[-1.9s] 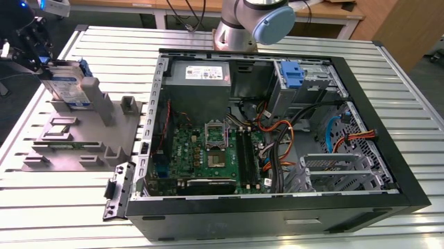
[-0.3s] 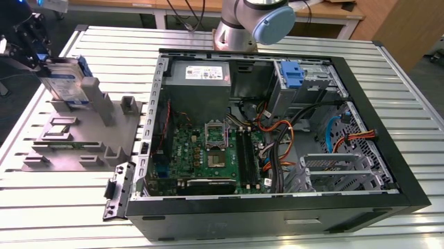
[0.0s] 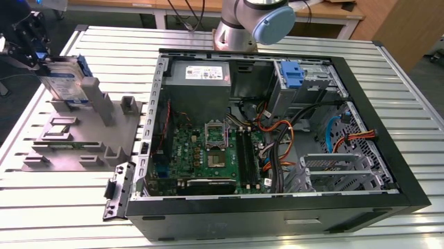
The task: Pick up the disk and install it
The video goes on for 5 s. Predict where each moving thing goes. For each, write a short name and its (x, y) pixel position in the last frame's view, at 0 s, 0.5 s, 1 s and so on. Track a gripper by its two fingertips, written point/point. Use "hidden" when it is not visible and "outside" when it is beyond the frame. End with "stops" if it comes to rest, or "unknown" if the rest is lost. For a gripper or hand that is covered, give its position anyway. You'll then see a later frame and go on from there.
gripper: (49, 66)/(44, 74) (48, 64)/(43, 72) (47, 63)/(42, 71) (47, 62)/(42, 71) (47, 62)/(41, 71) (46, 61)/(41, 70) (46, 60)/(40, 68) stops

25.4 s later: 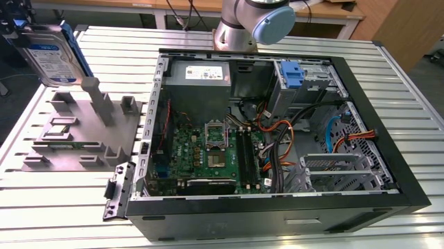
gripper: (31, 37)/(25, 45) (31, 36)/(24, 45) (30, 35)/(23, 44) (29, 34)/(23, 43) (29, 33)/(22, 42) (28, 33)/(22, 41) (28, 32)/(21, 40) (27, 31)/(21, 40) stops

